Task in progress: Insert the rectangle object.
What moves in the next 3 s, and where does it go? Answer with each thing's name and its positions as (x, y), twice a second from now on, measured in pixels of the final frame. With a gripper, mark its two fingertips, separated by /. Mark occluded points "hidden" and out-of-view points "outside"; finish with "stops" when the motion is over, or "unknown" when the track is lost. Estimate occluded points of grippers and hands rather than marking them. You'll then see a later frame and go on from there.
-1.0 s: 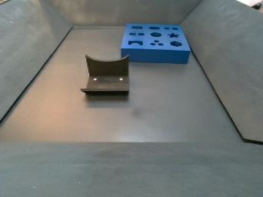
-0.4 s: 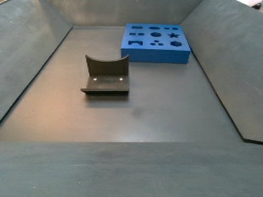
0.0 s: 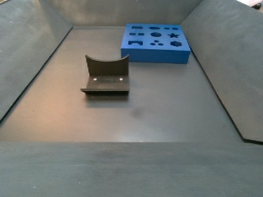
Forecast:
light blue rectangular peg: hidden hidden (134, 2) (135, 7) (136, 13) (138, 20) (139, 26)
robot gripper: outside outside outside outside (129, 11)/(143, 11) (131, 17)/(144, 17) (132, 24)/(145, 24)

